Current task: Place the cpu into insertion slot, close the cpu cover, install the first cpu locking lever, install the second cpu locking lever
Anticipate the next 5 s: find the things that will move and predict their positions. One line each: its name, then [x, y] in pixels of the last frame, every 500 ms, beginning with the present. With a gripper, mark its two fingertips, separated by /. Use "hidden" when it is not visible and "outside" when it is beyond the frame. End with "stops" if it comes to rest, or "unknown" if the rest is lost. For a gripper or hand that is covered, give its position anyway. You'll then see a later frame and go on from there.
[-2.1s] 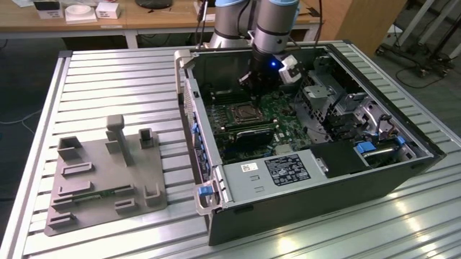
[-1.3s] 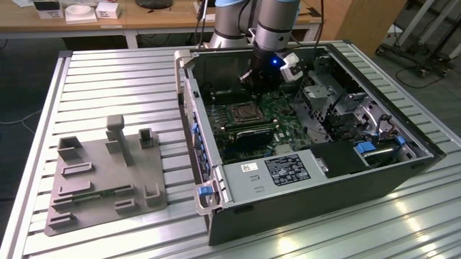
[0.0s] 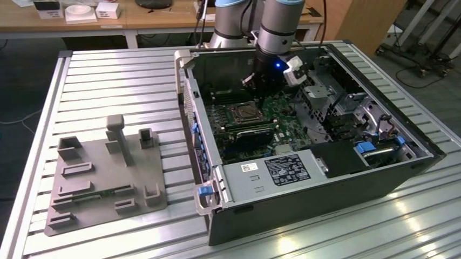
gripper: [257, 107]/[257, 107] [259, 108]/[259, 108] [260, 109]/[260, 109] [261, 111]/[261, 111] [262, 112]/[262, 112] [263, 111]/[263, 111] [263, 111]/[263, 111] [264, 114]/[264, 114] [261, 115]/[261, 115] [257, 116]/[256, 116] [252, 116]/[252, 116]

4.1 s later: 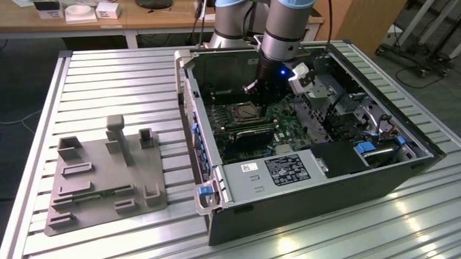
gripper: [261, 115]/[261, 115] [256, 116]/[256, 116] [251, 116]/[251, 116] [248, 117]/[248, 117] [249, 116]/[248, 116] [249, 117]/[249, 117] [246, 118]/[246, 118] [243, 119]/[243, 119] [241, 120]/[241, 120] stops

